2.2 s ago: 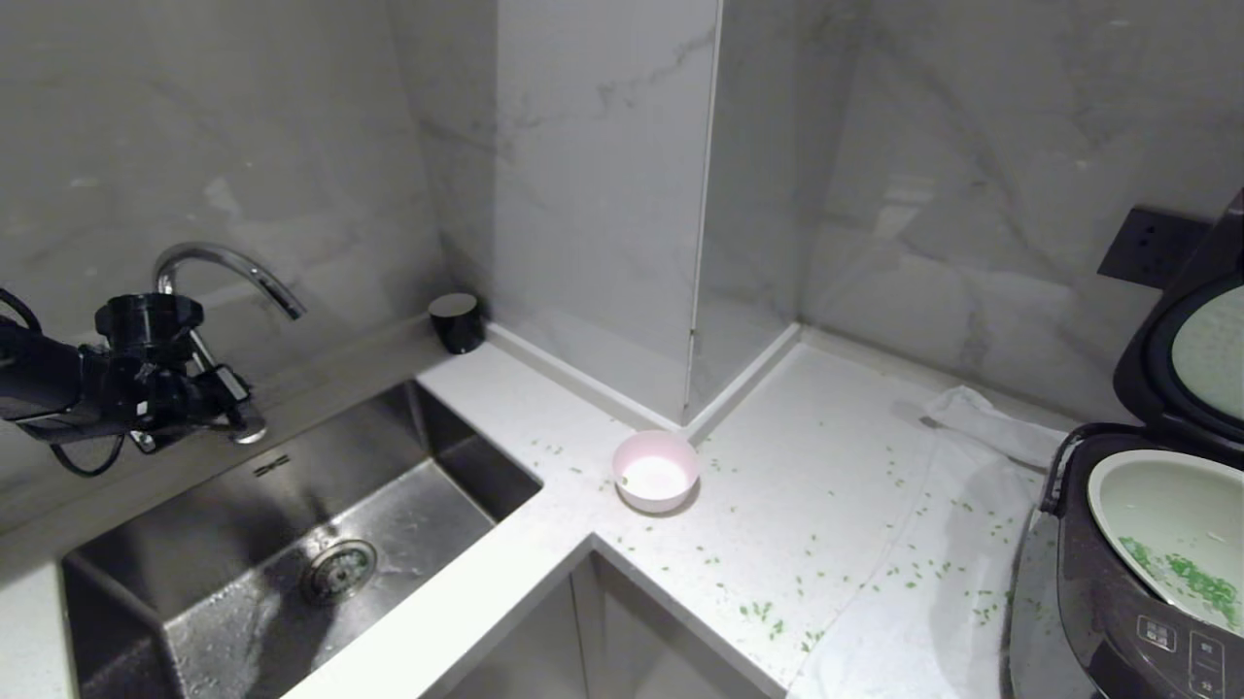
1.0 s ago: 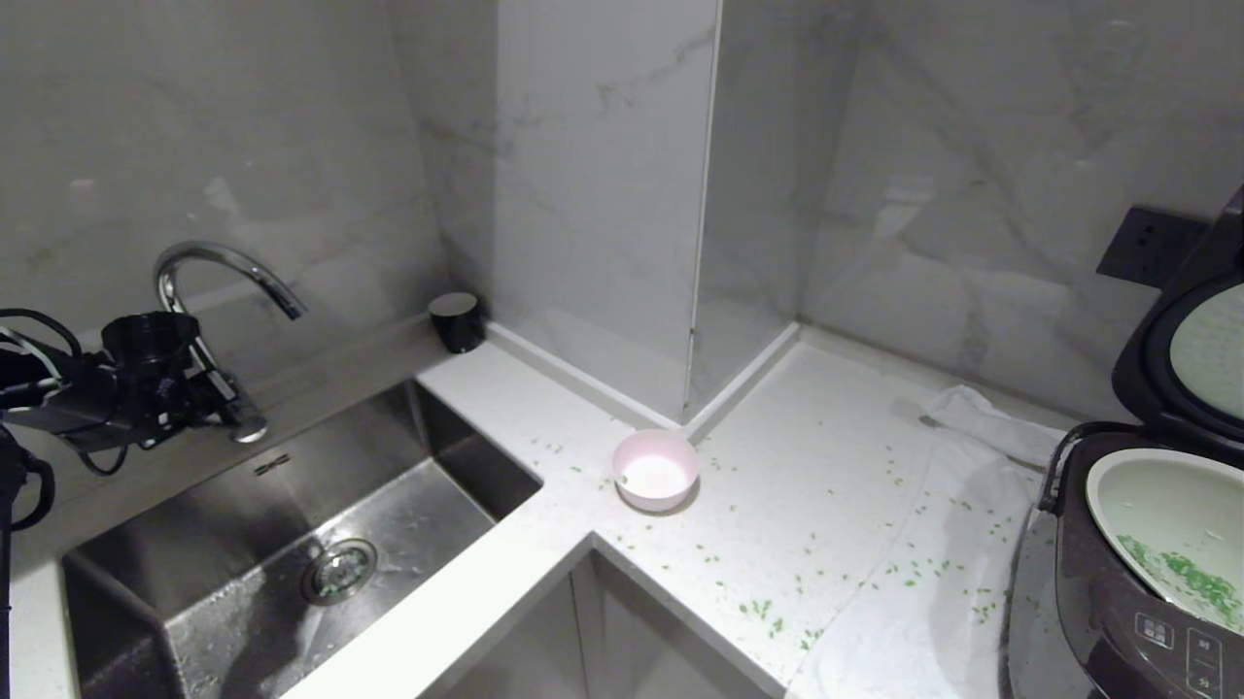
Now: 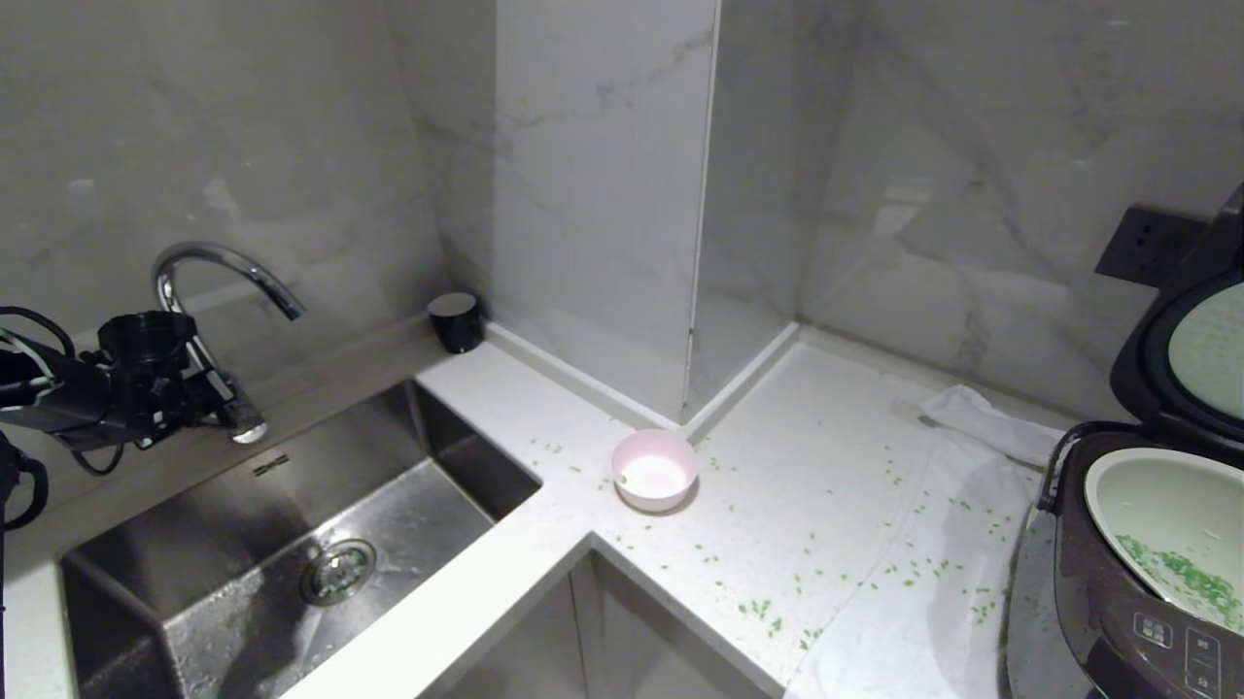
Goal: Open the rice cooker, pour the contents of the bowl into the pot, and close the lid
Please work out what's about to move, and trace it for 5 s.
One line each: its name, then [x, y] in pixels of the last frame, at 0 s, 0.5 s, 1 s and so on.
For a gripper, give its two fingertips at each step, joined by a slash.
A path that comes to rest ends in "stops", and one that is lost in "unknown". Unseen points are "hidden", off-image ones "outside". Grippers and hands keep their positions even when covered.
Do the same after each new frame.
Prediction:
robot's left gripper: [182, 413]/[186, 411] [181, 414]/[185, 413] [182, 414]/[186, 412] [185, 418]/[189, 417] [182, 417]/[186, 415] [180, 414]/[184, 412] [178, 415]/[183, 413] [153, 422]/[204, 398] [168, 415]/[242, 380] [259, 435]/[347, 405] [370, 398]/[455, 377]

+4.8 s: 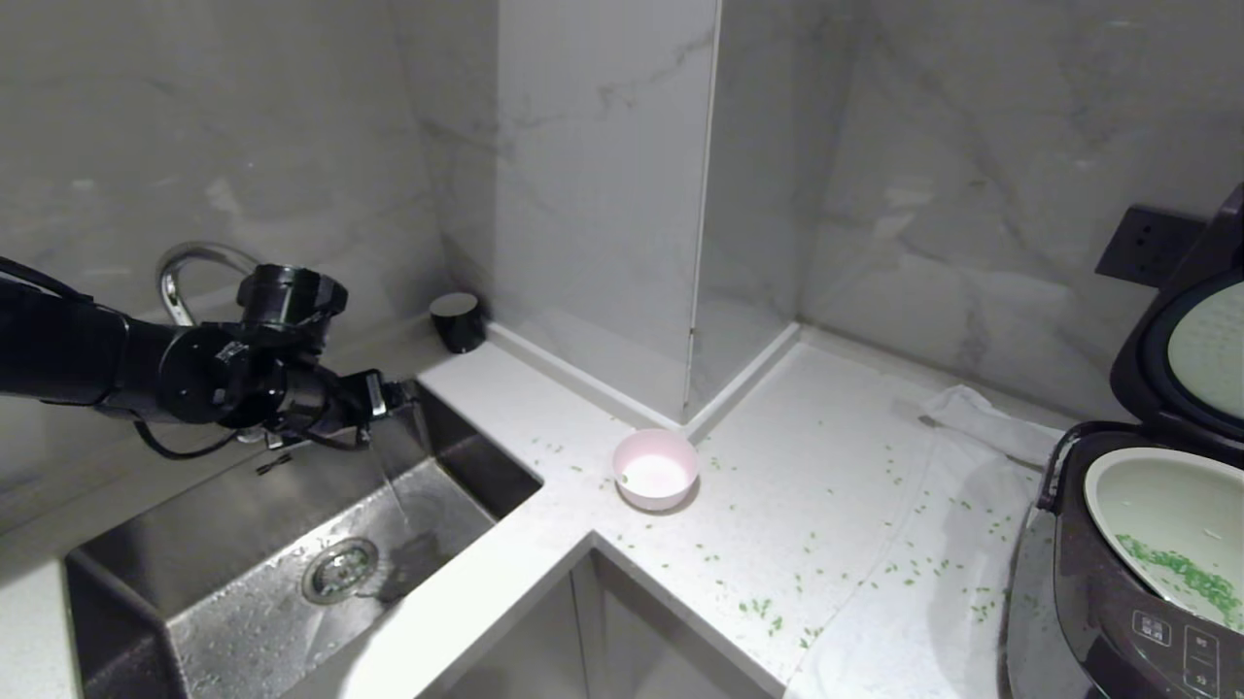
pink bowl: [655, 472] [655, 472] [655, 472] [655, 470] [655, 468] [656, 466] [659, 471] [650, 483] [626, 489] [601, 496] [583, 501]
robot's left gripper: [319, 426]/[407, 401] [447, 382]/[529, 366] [550, 406]/[627, 399] [585, 451]/[661, 453] [597, 475]/[671, 480] [607, 480]/[660, 484] [623, 480]/[626, 481] [606, 479]/[609, 479] [545, 484]/[548, 484] [509, 484]/[512, 483] [523, 465]/[546, 462]

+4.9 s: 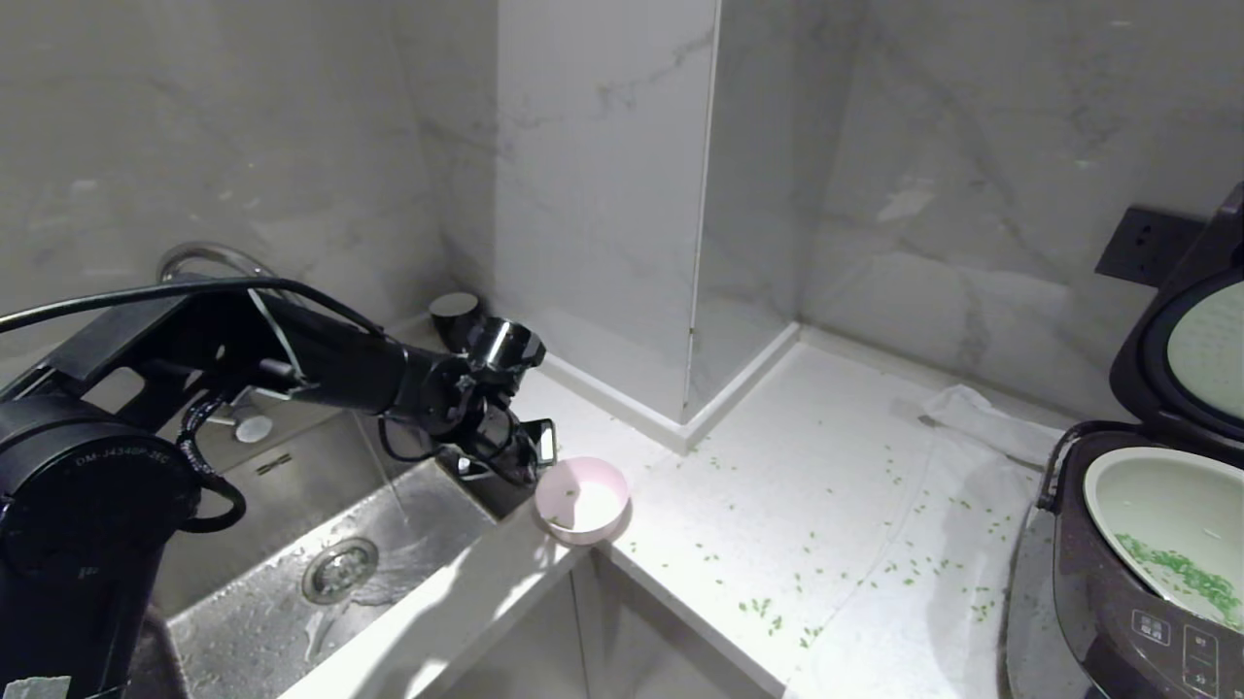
pink bowl: [583, 501] [583, 501] [581, 501] [581, 500] [588, 497] [589, 491] [573, 483] [529, 482] [451, 474] [394, 456] [367, 437]
robot's left gripper: [526, 464]/[542, 461] [500, 471]/[554, 465] [509, 482]/[575, 477] [529, 493]/[568, 490] [553, 493]/[557, 493] [548, 490]/[552, 490] [544, 475]/[548, 475] [494, 483]/[498, 482] [409, 488]/[413, 487] [340, 471]/[344, 469] [319, 454]/[323, 452]

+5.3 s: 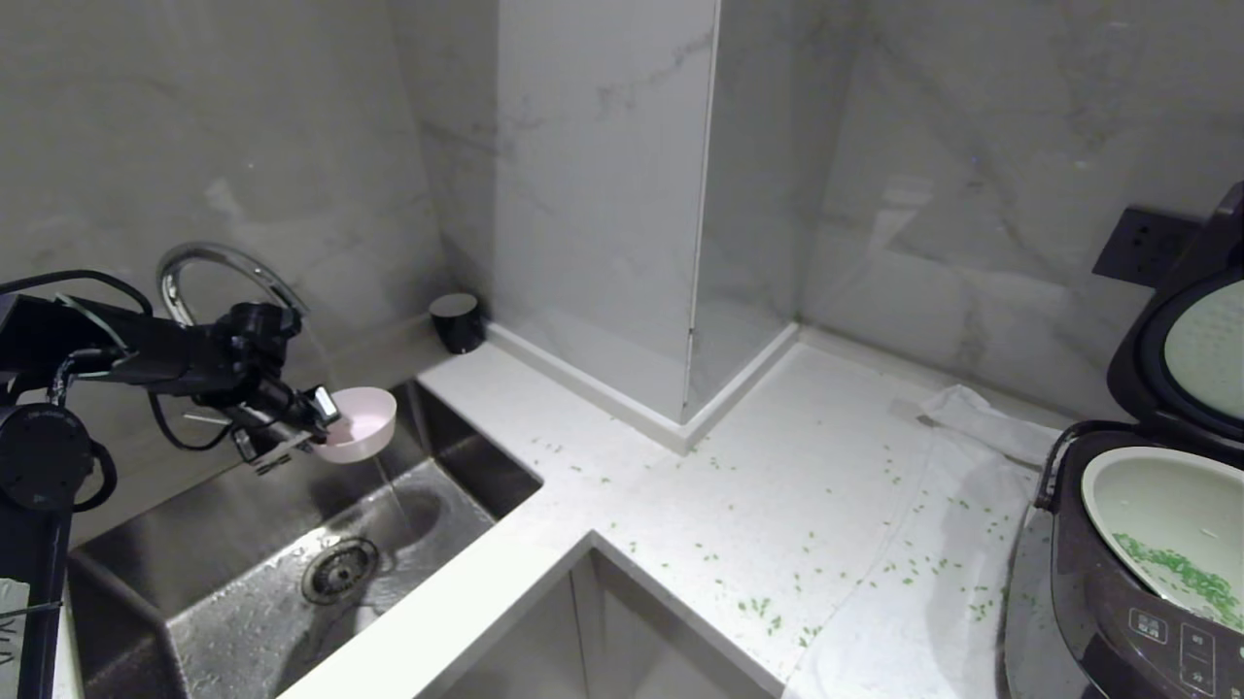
pink bowl: [350, 425] [350, 413] [350, 401] [349, 392] [347, 387] [350, 394] [353, 398] [402, 424] [465, 446] [542, 446] [596, 462]
robot's left gripper: [315, 441]/[319, 439] [322, 429]/[325, 427] [317, 414]/[321, 411] [317, 410]/[321, 407] [311, 396]/[314, 393] [317, 411]/[320, 408] [318, 414]/[321, 412] [352, 442]/[356, 440] [429, 456]/[433, 454] [512, 442]/[516, 441] [561, 462]/[565, 461]

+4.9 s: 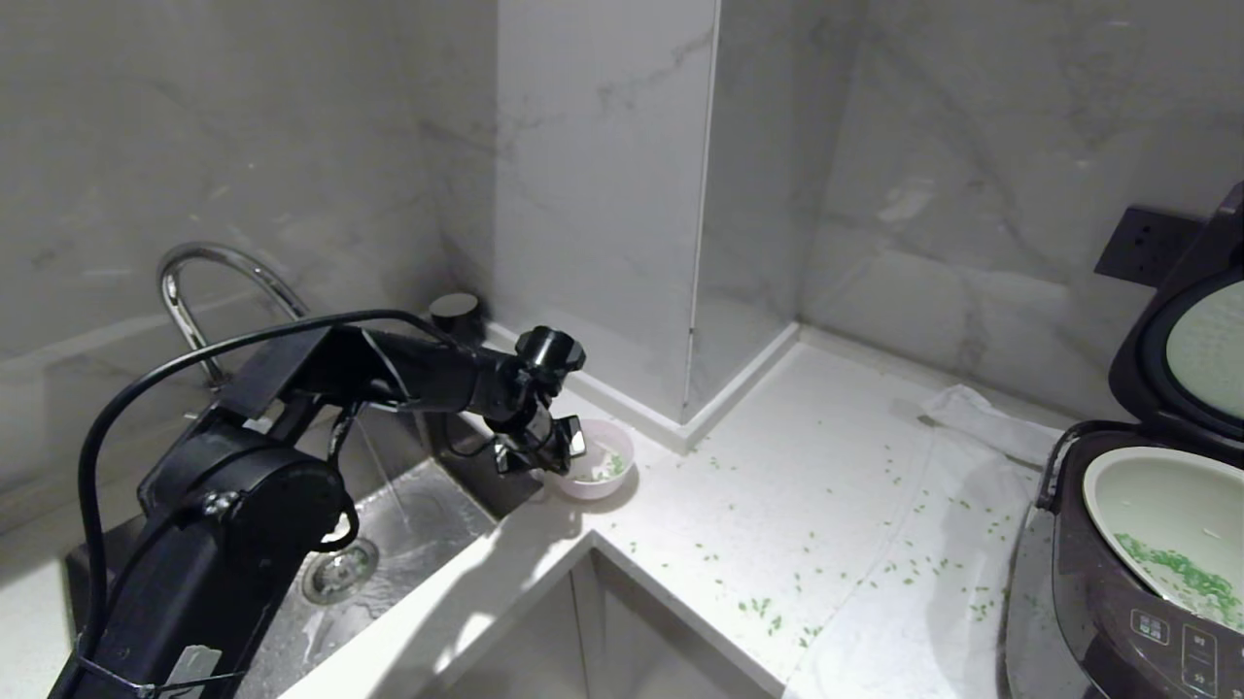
pink bowl: [589, 460] [617, 475] stops
robot's left gripper: [556, 460]/[560, 459] [586, 474]/[590, 473] [571, 477]/[609, 469] [532, 460]/[592, 442] [458, 447]/[531, 416] [304, 470]/[386, 423] [201, 494]/[287, 439] [176, 475]/[233, 435] [213, 433]/[216, 431] [216, 427]/[219, 425] [207, 417]/[210, 415]

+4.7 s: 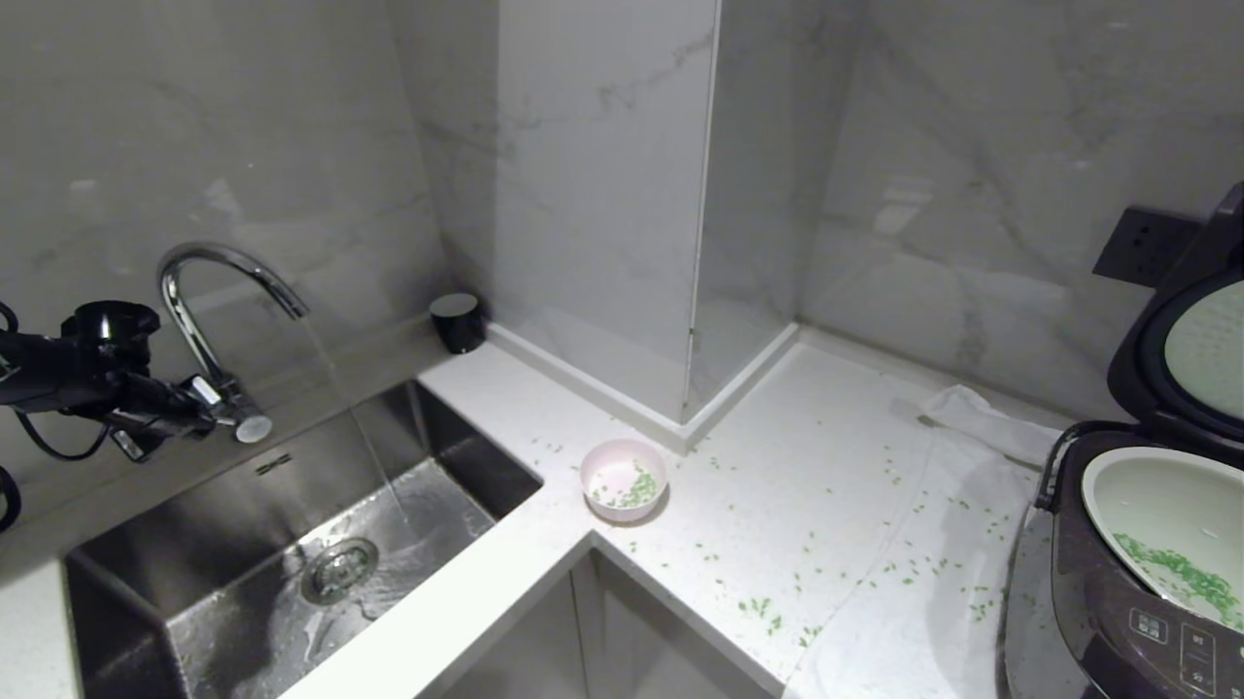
robot's left gripper: [209, 426]/[211, 424] [206, 417]/[209, 415] [225, 434]/[228, 432] [294, 428]/[297, 426] [346, 396]/[350, 395] [266, 362]/[271, 361] [94, 383]/[100, 382] outside outside outside outside

